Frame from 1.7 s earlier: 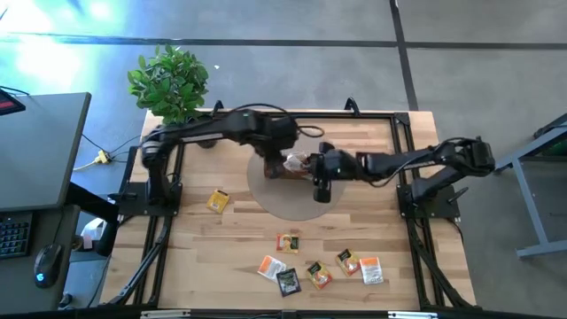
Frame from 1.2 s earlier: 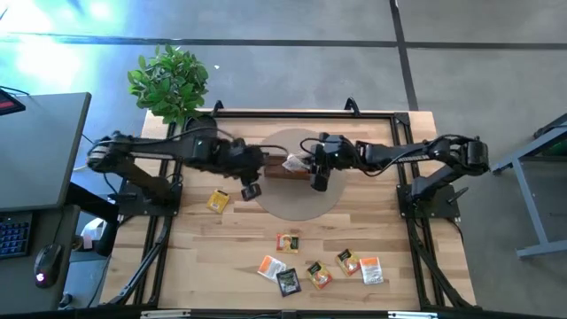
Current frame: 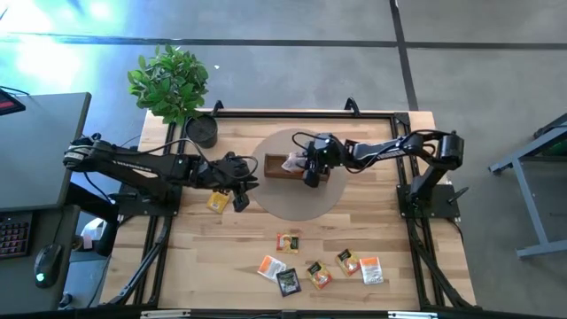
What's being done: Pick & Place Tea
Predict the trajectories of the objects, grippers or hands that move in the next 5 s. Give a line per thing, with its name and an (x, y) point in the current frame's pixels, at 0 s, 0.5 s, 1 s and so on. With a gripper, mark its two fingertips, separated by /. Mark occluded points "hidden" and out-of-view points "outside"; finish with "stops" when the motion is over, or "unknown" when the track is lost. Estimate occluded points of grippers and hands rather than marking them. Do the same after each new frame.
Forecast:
robot's right gripper: (296, 165)/(298, 159) (295, 161)/(295, 160) (295, 155)/(295, 154) (295, 153)/(296, 152) (295, 155)/(297, 150) (297, 156)/(299, 151) (295, 155)/(297, 149) stops

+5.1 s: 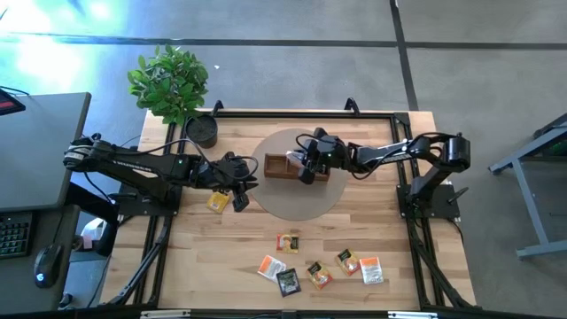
white and orange tea packet: (371, 270) (371, 270) (371, 270) (371, 270) (371, 270) (354, 242) (338, 219) stops
robot's right gripper: (293, 154)/(294, 151) (304, 171)/(305, 165) (332, 229)/(330, 223) (362, 258)/(360, 248) (377, 276)/(373, 268) (357, 235)/(352, 229) (345, 221)/(341, 214) (342, 221)/(344, 213) (346, 224)/(350, 218) (345, 223)/(349, 218) (342, 222)/(345, 219)

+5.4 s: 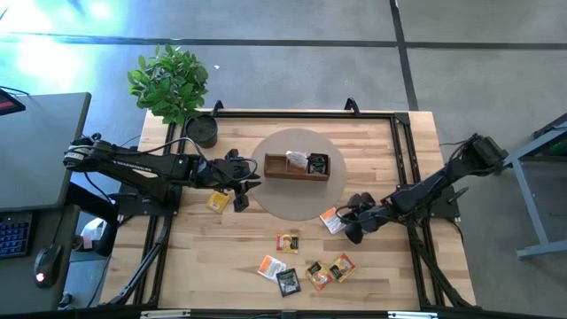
white and orange tea packet: (333, 220) (334, 220) (332, 220) (331, 220) (329, 220) (329, 217) (329, 215) (329, 215) (328, 214) (326, 209) (326, 208)
robot's left gripper: (260, 178)/(262, 183) (260, 178)/(262, 183) (261, 178)/(262, 182) (262, 171)/(264, 175) (279, 176)/(281, 181) (304, 185)/(305, 188) (323, 200)/(324, 203) (321, 202)/(323, 205) (321, 209)/(323, 211) (321, 211)/(323, 214) (326, 202)/(328, 205)
robot's right gripper: (342, 219)/(344, 216) (339, 216)/(339, 216) (337, 217)/(337, 217) (331, 230)/(331, 226) (335, 234)/(335, 227) (334, 224)/(334, 216) (334, 224)/(333, 217) (334, 224)/(333, 217) (333, 222)/(332, 215) stops

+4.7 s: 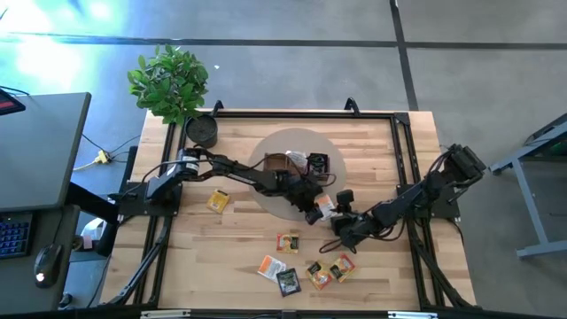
white and copper foil tea packet: (297, 159) (298, 161) (300, 163) (301, 164) (302, 166) (303, 167) hidden hidden (303, 172) stops
white and orange tea packet: (325, 207) (326, 208) (328, 209) (329, 210) (330, 212) (330, 214) (331, 216) (326, 202) (318, 178) (309, 164) (305, 167)
robot's left gripper: (322, 213)/(324, 216) (321, 196)/(323, 199) (319, 196)/(321, 199) (322, 207)/(324, 210) (323, 208)/(325, 211) (323, 209)/(325, 212) (323, 210)/(324, 212) (311, 193)/(312, 197) (287, 175)/(289, 179) (285, 170)/(287, 174) (285, 170)/(287, 175)
robot's right gripper: (332, 219)/(331, 211) (332, 219)/(331, 212) (332, 219)/(331, 212) (332, 219)/(331, 211) (333, 223)/(332, 216) (334, 224)/(334, 223) (335, 227)/(335, 227) (333, 214)/(333, 214) (323, 182)/(323, 182) (321, 170)/(321, 170) (315, 169)/(313, 169)

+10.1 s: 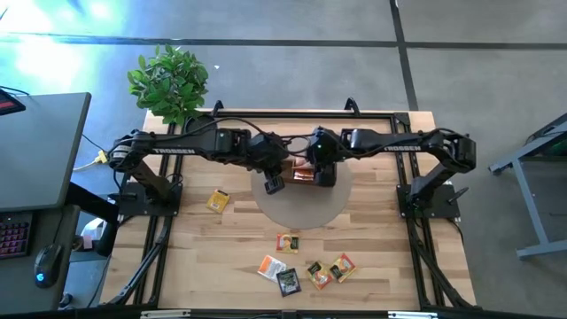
robot's left gripper: (283, 164)/(284, 168) (283, 163)/(284, 168) (283, 161)/(284, 166) (283, 160)/(285, 164) (283, 159)/(285, 164) (283, 160)/(285, 164) (283, 160)/(285, 164) (274, 151)/(276, 156) (246, 163)/(248, 168) (252, 182)/(255, 186) (251, 180)/(254, 184)
robot's right gripper: (312, 167)/(312, 159) (310, 169)/(310, 162) (311, 163)/(311, 163) (313, 167)/(313, 167) (311, 166)/(311, 166) (313, 161)/(313, 161) (313, 162)/(312, 157) (312, 167)/(312, 161) (303, 194)/(303, 194) (301, 187)/(301, 187) (300, 163)/(300, 163)

